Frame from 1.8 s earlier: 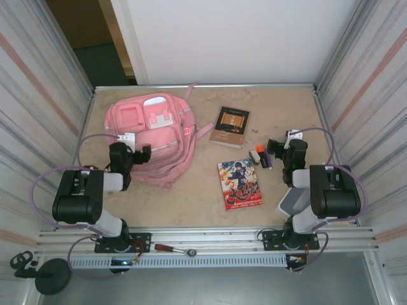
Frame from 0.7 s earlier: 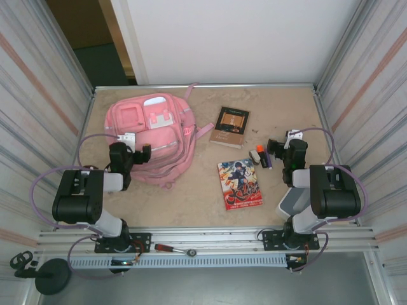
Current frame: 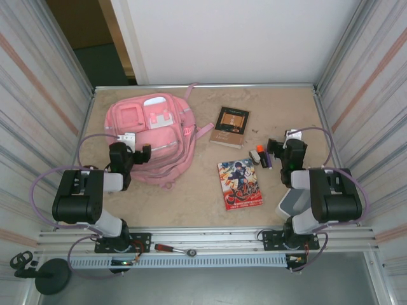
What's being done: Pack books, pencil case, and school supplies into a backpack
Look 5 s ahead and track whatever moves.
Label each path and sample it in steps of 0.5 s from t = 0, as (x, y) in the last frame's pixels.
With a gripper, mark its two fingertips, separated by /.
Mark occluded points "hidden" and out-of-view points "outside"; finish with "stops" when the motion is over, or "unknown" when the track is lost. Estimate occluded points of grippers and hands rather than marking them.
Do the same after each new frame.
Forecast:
pink backpack: (153, 139) (153, 139) (153, 139) (152, 139) (151, 140) (159, 146) (160, 146) (172, 134) (185, 124) (185, 122) (180, 123)
robot's left gripper: (125, 143)/(146, 144) (117, 142)/(139, 140) (161, 128)/(183, 128) (163, 131)/(176, 134) (171, 133)/(173, 133) (172, 143)/(173, 143) (173, 143)/(174, 144) (172, 140)/(172, 140) (176, 111)/(178, 111) (161, 138)/(173, 139) (180, 157)/(188, 160)
robot's right gripper: (275, 140)/(297, 143) (273, 127)/(293, 134) (233, 142)/(254, 143) (238, 146)/(259, 149) (237, 150)/(258, 152) (227, 145)/(247, 146) (199, 137)/(206, 140) (200, 134)/(200, 134) (206, 129)/(206, 129) (197, 137)/(197, 138) (193, 134)/(193, 134)

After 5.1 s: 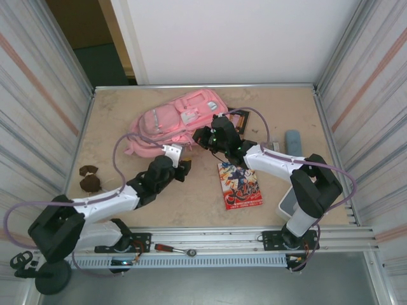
pink backpack: (179, 123) (178, 123) (178, 124) (178, 124) (177, 124) (176, 123) (176, 123) (178, 124) (180, 125) (185, 123) (186, 129)
robot's left gripper: (181, 155)/(189, 158) (181, 149)/(188, 151) (184, 144)/(187, 145) (182, 146)/(183, 147) (169, 151)/(170, 152) (163, 162)/(164, 162) (172, 162)/(173, 162) (178, 167)/(179, 167) (171, 166)/(171, 166) (174, 167)/(175, 167) (184, 170)/(184, 170)
robot's right gripper: (194, 134)/(194, 134) (193, 134)/(194, 134) (193, 133)/(193, 133) (194, 136)/(195, 136) (196, 141)/(197, 141) (206, 142)/(206, 142) (210, 128)/(217, 131) (189, 148)/(200, 155) (202, 146)/(203, 146) (212, 130)/(215, 131) (201, 152)/(214, 157)

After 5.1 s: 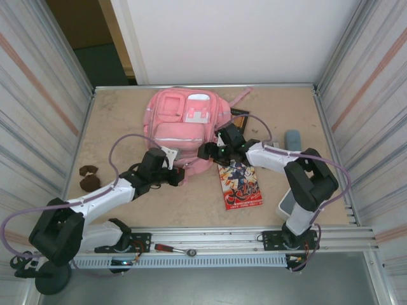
pink backpack: (186, 130) (186, 130) (180, 130) (178, 132) (177, 133) (178, 131) (178, 130) (178, 130) (177, 132) (169, 135) (168, 135)
robot's left gripper: (185, 171)/(185, 171) (172, 168)/(173, 168) (179, 170)/(179, 170) (188, 173)/(188, 173) (180, 172)/(181, 172) (165, 167)/(165, 167) (159, 163)/(160, 163) (148, 161)/(148, 160) (140, 154)/(141, 153) (135, 142)/(150, 137) (163, 140)/(182, 149)
robot's right gripper: (199, 155)/(211, 159) (214, 152)/(214, 152) (212, 133)/(216, 134) (203, 162)/(216, 165) (208, 160)/(210, 161) (212, 153)/(214, 153) (213, 149)/(215, 150) (214, 148)/(216, 149) (213, 154)/(215, 154) (196, 164)/(201, 164) (216, 153)/(229, 154)

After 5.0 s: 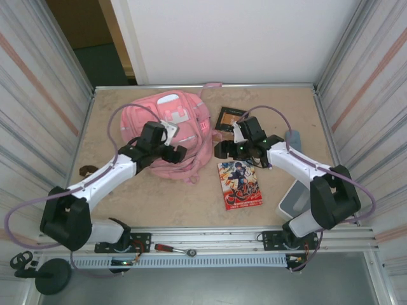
pink backpack: (168, 135) (168, 134) (168, 128) (174, 130) (170, 130) (164, 130) (159, 130) stops
red comic book: (240, 184) (240, 184) (240, 184) (240, 184) (236, 184) (228, 186) (223, 186) (225, 179) (220, 166) (217, 155) (217, 148)
robot's left gripper: (163, 140)/(182, 149) (172, 144)/(179, 152) (160, 122)/(160, 122) (160, 115)/(160, 115) (152, 122)/(161, 124) (193, 173)/(205, 175) (199, 187)/(211, 188) (205, 186)/(213, 187) (196, 168)/(207, 169) (203, 160)/(204, 160) (197, 148)/(197, 149)
robot's right gripper: (216, 153)/(229, 154) (221, 162)/(234, 162) (233, 161)/(250, 161) (238, 165)/(257, 165) (239, 172)/(257, 173) (238, 180)/(250, 182) (234, 184)/(243, 185) (235, 182)/(235, 182) (235, 162)/(236, 162) (228, 155)/(230, 156) (214, 152)/(220, 148)

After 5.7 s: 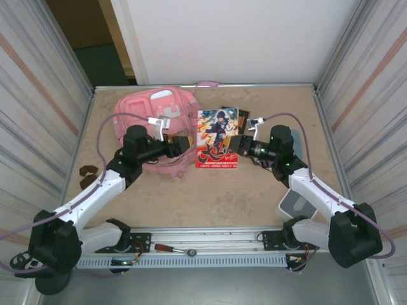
pink backpack: (159, 130) (159, 130) (159, 130) (162, 131) (170, 137) (169, 137) (169, 138) (167, 142) (165, 144) (162, 145) (162, 145)
red comic book: (218, 139) (226, 145) (233, 151) (233, 156) (219, 158) (185, 147) (169, 133) hidden hidden hidden hidden
robot's left gripper: (182, 136)/(191, 137) (160, 135)/(173, 145) (160, 139)/(168, 148) (166, 137)/(166, 138) (157, 122)/(158, 123) (161, 124)/(161, 124) (162, 124)/(162, 124) (165, 127)/(165, 127) (167, 138)/(175, 143) (202, 120)/(216, 126) (214, 124)/(226, 126)
robot's right gripper: (225, 141)/(225, 141) (237, 150)/(238, 151) (239, 152)/(240, 152) (240, 157)/(242, 158) (223, 162)/(225, 162) (188, 140)/(190, 141) (166, 130)/(172, 134) (210, 132)/(220, 136) (240, 124)/(252, 129) (239, 128)/(248, 132) (239, 128)/(246, 131)

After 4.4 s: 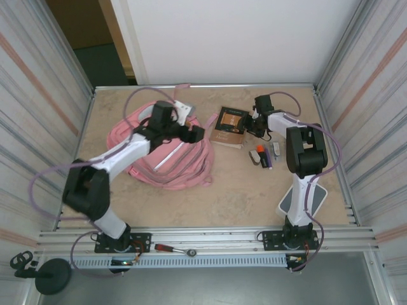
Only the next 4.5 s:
brown and black book: (230, 127) (230, 127) (230, 125) (232, 114) (234, 103) (215, 110) (208, 117) (210, 119) (233, 119) (241, 135)
robot's left gripper: (191, 124)/(205, 130) (214, 121)/(226, 123) (216, 126)/(224, 126) (215, 127)/(226, 127) (196, 106)/(209, 105) (202, 117)/(208, 115) (198, 122)/(199, 121) (199, 125)/(200, 125) (178, 132)/(189, 134) (175, 150)/(188, 160)
robot's right gripper: (240, 127)/(249, 132) (239, 128)/(247, 131) (242, 126)/(244, 128) (246, 121)/(247, 122) (248, 102)/(248, 102) (228, 109)/(229, 110) (225, 117)/(230, 119) (216, 124)/(218, 123) (240, 118)/(240, 119) (249, 133)/(251, 134)

